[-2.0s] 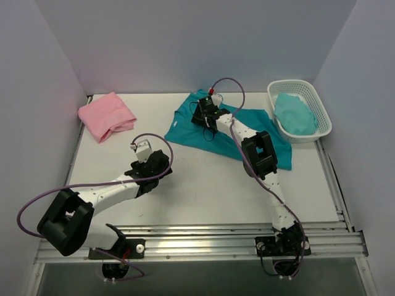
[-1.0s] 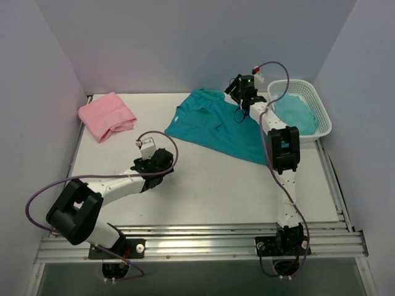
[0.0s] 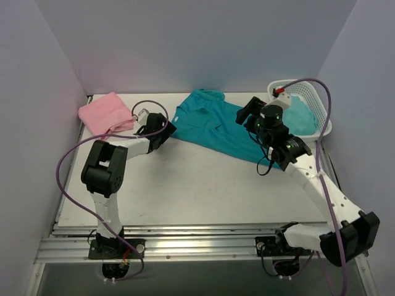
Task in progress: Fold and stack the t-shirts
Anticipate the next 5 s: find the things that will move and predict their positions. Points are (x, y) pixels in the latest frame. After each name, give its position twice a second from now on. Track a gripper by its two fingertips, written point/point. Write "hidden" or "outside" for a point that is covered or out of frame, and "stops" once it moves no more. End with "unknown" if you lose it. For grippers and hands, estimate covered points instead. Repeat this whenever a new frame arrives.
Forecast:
dark teal t-shirt: (225, 129) (225, 129) (225, 130) (217, 139) (202, 152) (197, 157) stops
robot's left gripper: (162, 140)/(174, 128) (168, 135)/(177, 125) (172, 132)/(172, 132) (164, 155)/(164, 155) (146, 165)/(146, 165) (130, 182)/(144, 169) (133, 112)/(136, 111) (137, 103)/(150, 98) (145, 117)/(156, 111) (150, 118)/(159, 113) (160, 120)/(160, 120)
robot's right gripper: (239, 112)/(253, 119) (247, 116)/(262, 123) (252, 118)/(267, 125) (256, 120)/(271, 127) (257, 123)/(271, 130) (252, 124)/(266, 131) (229, 125)/(244, 130) (224, 129)/(245, 135) (226, 129)/(246, 135) (228, 129)/(249, 135) (236, 125)/(255, 133)

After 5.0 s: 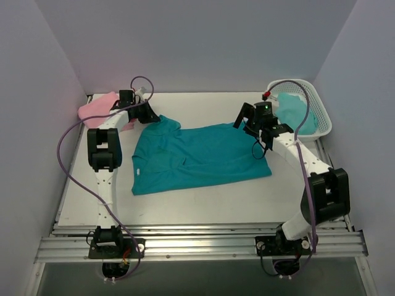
dark teal t-shirt: (197, 157) (197, 157) (197, 157) (197, 157) (197, 157) (197, 157) (198, 156) (199, 154) (201, 157) (203, 162) (203, 165)
robot's left gripper: (160, 120)/(160, 120) (159, 122)/(159, 122) (159, 121)/(159, 121) (160, 121)/(160, 121) (160, 121)/(160, 121) (160, 121)/(160, 121) (157, 122)/(157, 122) (152, 113)/(152, 113) (155, 133)/(155, 133) (157, 148)/(157, 148) (136, 175)/(156, 176)
robot's right gripper: (235, 123)/(255, 132) (232, 113)/(249, 121) (240, 116)/(257, 125) (239, 117)/(254, 125) (242, 120)/(246, 122) (244, 122)/(244, 122) (250, 114)/(251, 114) (252, 111)/(253, 111) (256, 117)/(257, 117) (262, 133)/(263, 133) (258, 150)/(276, 162)

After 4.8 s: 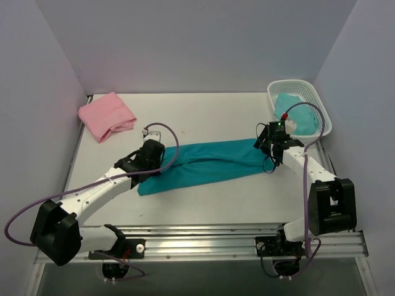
dark teal t-shirt: (203, 165) (203, 165) (203, 165) (203, 165) (203, 165) (203, 165) (203, 165) (207, 168) (218, 178) (222, 180) (222, 180)
robot's left gripper: (149, 167)/(156, 168) (133, 164)/(154, 164) (128, 152)/(148, 148) (121, 156)/(139, 149) (118, 154)/(137, 148) (118, 155)/(137, 148) (120, 155)/(139, 148) (119, 156)/(138, 149) (120, 156)/(139, 149) (122, 157)/(141, 150) (155, 161)/(174, 160)
robot's right gripper: (259, 146)/(272, 153) (259, 135)/(277, 149) (190, 125)/(208, 128) (155, 166)/(162, 164) (154, 174)/(160, 172) (177, 178)/(184, 176) (157, 166)/(162, 165) (173, 170)/(177, 169) (191, 182)/(196, 182) (202, 188)/(209, 188) (180, 182)/(188, 180)

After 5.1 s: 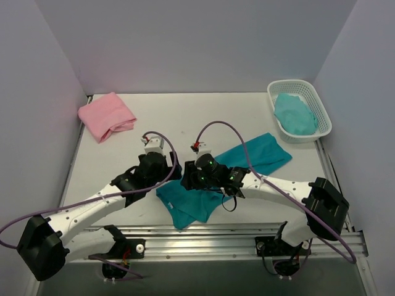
dark teal t-shirt: (222, 180) (222, 180) (222, 180) (222, 180) (222, 180) (222, 180) (219, 181) (212, 181) (211, 181) (212, 181) (214, 174)
robot's left gripper: (161, 169)/(181, 168) (161, 199)/(182, 196) (159, 201)/(178, 196) (162, 196)/(181, 190) (165, 196)/(183, 191) (175, 192)/(175, 192) (170, 188)/(170, 188) (148, 183)/(157, 178) (146, 178)/(164, 170) (155, 184)/(167, 179) (164, 173)/(164, 173)
robot's right gripper: (182, 182)/(190, 181) (185, 182)/(193, 180) (182, 183)/(200, 179) (186, 183)/(204, 179) (190, 180)/(208, 177) (190, 182)/(208, 179) (190, 183)/(207, 179) (189, 184)/(206, 181) (188, 184)/(205, 180) (193, 182)/(210, 180) (195, 180)/(212, 178)

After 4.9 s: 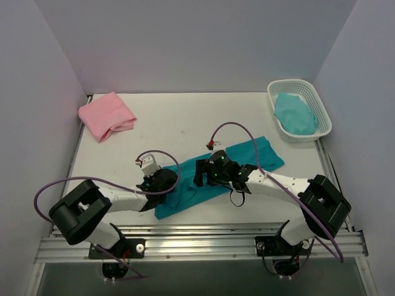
dark teal t-shirt: (215, 176) (209, 151) (201, 131) (201, 131) (201, 131) (201, 131) (201, 131) (195, 132) (177, 149) (175, 153) (175, 153)
robot's left gripper: (165, 177)/(165, 177) (171, 137)/(171, 137) (173, 101)/(184, 95) (164, 76)/(175, 69) (205, 162)/(220, 156) (227, 165)/(239, 158) (235, 161)/(236, 161) (219, 164)/(219, 164) (165, 170)/(179, 164) (143, 193)/(160, 186) (151, 211)/(168, 205)
robot's right gripper: (195, 181)/(212, 178) (199, 176)/(216, 174) (209, 168)/(226, 167) (209, 169)/(226, 168) (223, 152)/(242, 154) (238, 151)/(259, 155) (240, 151)/(260, 155) (240, 150)/(261, 155) (231, 150)/(250, 154) (212, 173)/(230, 174) (204, 188)/(218, 190)

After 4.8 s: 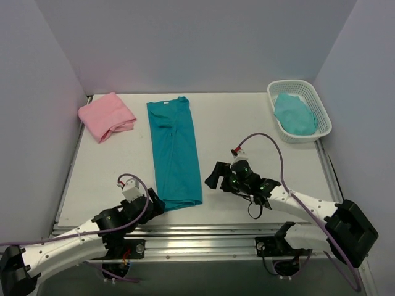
dark teal t-shirt: (175, 153) (175, 153) (175, 153) (176, 155) (178, 156) (178, 156) (178, 157) (180, 159) (183, 160) (180, 152) (179, 145)
robot's left gripper: (147, 210)/(164, 203) (157, 208)/(173, 201) (159, 206)/(175, 199) (161, 205)/(174, 199) (163, 207)/(169, 205) (166, 206)/(176, 201) (174, 205)/(174, 205) (167, 207)/(167, 207) (166, 205)/(166, 205) (172, 187)/(172, 187) (160, 165)/(160, 165)
robot's right gripper: (206, 181)/(221, 183) (198, 190)/(209, 192) (193, 195)/(201, 196) (196, 198)/(198, 198) (208, 197)/(209, 198) (208, 198)/(209, 198) (207, 198)/(208, 198) (215, 201)/(217, 201) (217, 202)/(218, 202) (204, 175)/(205, 175) (202, 151)/(204, 151)

